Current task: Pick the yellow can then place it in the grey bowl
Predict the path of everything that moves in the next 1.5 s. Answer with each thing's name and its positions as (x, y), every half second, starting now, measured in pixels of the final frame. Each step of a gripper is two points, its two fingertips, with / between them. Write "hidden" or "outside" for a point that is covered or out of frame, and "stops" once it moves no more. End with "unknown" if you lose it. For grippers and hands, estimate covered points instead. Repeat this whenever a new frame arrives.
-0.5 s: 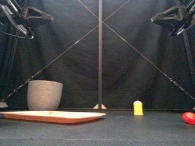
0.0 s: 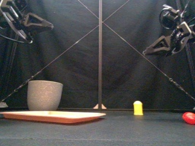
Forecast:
left gripper: (53, 26)/(52, 27) (53, 30)/(52, 32) (53, 31)/(52, 32) (51, 34)/(51, 36)
right gripper: (144, 53)/(144, 54) (140, 74)/(138, 68) (137, 97)/(132, 94) (134, 105)/(132, 106)

